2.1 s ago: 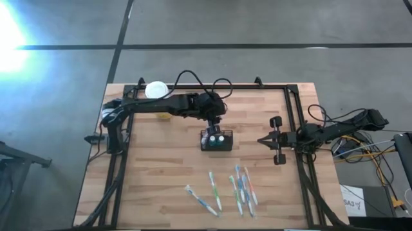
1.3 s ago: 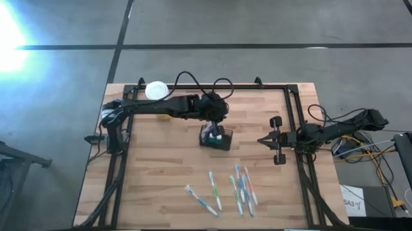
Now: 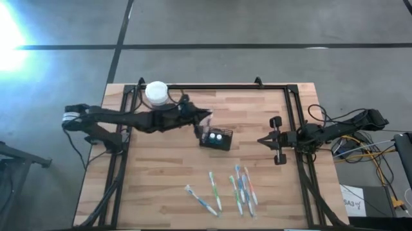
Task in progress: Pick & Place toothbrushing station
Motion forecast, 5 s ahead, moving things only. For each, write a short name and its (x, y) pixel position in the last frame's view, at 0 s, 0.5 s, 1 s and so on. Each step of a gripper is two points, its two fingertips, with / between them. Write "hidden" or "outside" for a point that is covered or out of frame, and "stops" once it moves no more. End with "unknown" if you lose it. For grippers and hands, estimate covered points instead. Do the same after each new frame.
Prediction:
robot's left gripper: (211, 110)/(211, 110) (207, 118)/(208, 118) (208, 120)/(209, 124) (204, 117)/(207, 127) (192, 139)/(192, 139) (189, 140)/(189, 140) (198, 143)/(198, 143) (203, 147)/(203, 147) (203, 147)/(203, 147) (202, 147)/(202, 147) (201, 144)/(201, 144)
robot's right gripper: (258, 141)/(258, 141) (259, 140)/(259, 140) (258, 141)/(258, 141) (257, 142)/(257, 142) (250, 147)/(250, 147) (235, 156)/(235, 156) (223, 158)/(223, 158) (227, 148)/(227, 148) (228, 144)/(228, 144) (227, 149)/(227, 149) (242, 141)/(242, 141)

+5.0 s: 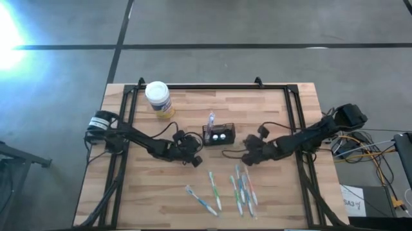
robot's left gripper: (201, 144)/(201, 144) (201, 143)/(201, 143) (200, 140)/(200, 140) (201, 142)/(201, 142) (202, 142)/(202, 142) (200, 140)/(200, 141) (196, 144)/(197, 146) (182, 157)/(182, 157) (163, 155)/(163, 156) stops
robot's right gripper: (242, 141)/(242, 141) (235, 139)/(235, 139) (230, 144)/(230, 144) (230, 143)/(230, 143) (232, 142)/(232, 142) (233, 145)/(233, 145) (237, 152)/(237, 152) (242, 162)/(242, 162) (228, 170)/(228, 170) (208, 183)/(208, 183) (198, 201)/(199, 193)

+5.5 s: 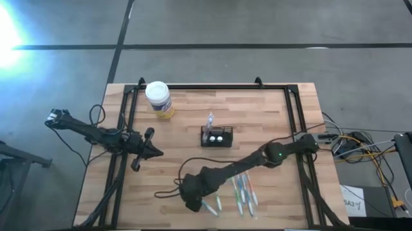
blue toothbrush: (202, 201) (202, 201) (202, 201) (203, 192) hidden (192, 194) (216, 148) (226, 128) (229, 124) (228, 125) (226, 128)
green toothbrush: (216, 191) (216, 191) (216, 191) (219, 184) stops
robot's right gripper: (194, 197)/(199, 188) (194, 196)/(198, 187) (194, 196)/(196, 189) (189, 189)/(189, 189) (178, 199)/(178, 199) (189, 197)/(189, 197) (214, 146)/(214, 146) (226, 121)/(226, 121) (229, 117)/(229, 117) (227, 118)/(227, 118) (224, 121)/(224, 120)

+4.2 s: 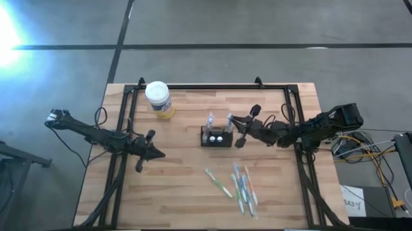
robot's right gripper: (229, 116)/(229, 116) (225, 118)/(225, 118) (223, 122)/(223, 122) (222, 126)/(223, 124) (223, 125)/(226, 120) (231, 131)/(236, 125) (240, 149)/(244, 142) (233, 165)/(236, 162) (232, 170)/(236, 166) (232, 168)/(238, 164) (231, 172)/(236, 168)

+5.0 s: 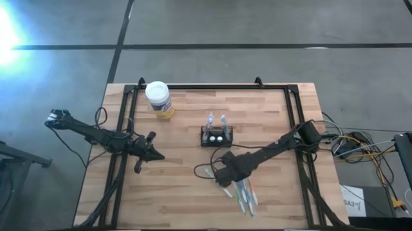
blue toothbrush: (241, 184) (239, 180) (237, 176) (228, 163) (222, 142) (228, 130) stops
blue toothbrush: (248, 196) (262, 190) (277, 183) (285, 180) stops
orange toothbrush: (251, 186) (264, 174) (276, 162) (284, 155) stops
robot's right gripper: (231, 172)/(236, 168) (232, 173)/(237, 169) (231, 169)/(232, 168) (216, 158)/(216, 157) (216, 144)/(216, 143) (234, 120)/(234, 119) (228, 120)/(228, 120) (228, 119)/(228, 119) (225, 121)/(226, 121) (223, 123)/(229, 119) (226, 125)/(232, 118)

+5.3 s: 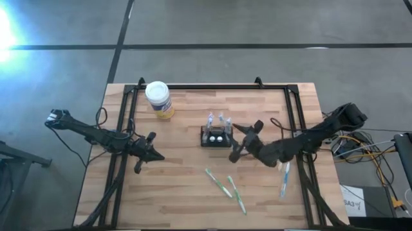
green toothbrush: (219, 184) (219, 184) (219, 184) (219, 184) (219, 184) (219, 184) (219, 184) (219, 184) (216, 181) (212, 178) (208, 175)
robot's left gripper: (164, 159)/(164, 160) (164, 159)/(164, 159) (164, 159)/(164, 159) (166, 154)/(166, 154) (166, 153)/(166, 154) (167, 145)/(167, 145) (173, 140)/(173, 140) (200, 174)/(200, 175) (208, 172)/(211, 177) (211, 172)/(214, 177) (201, 164)/(202, 168)
robot's right gripper: (226, 132)/(232, 125) (223, 180)/(223, 174) (250, 160)/(250, 160) (264, 142)/(264, 142) stops

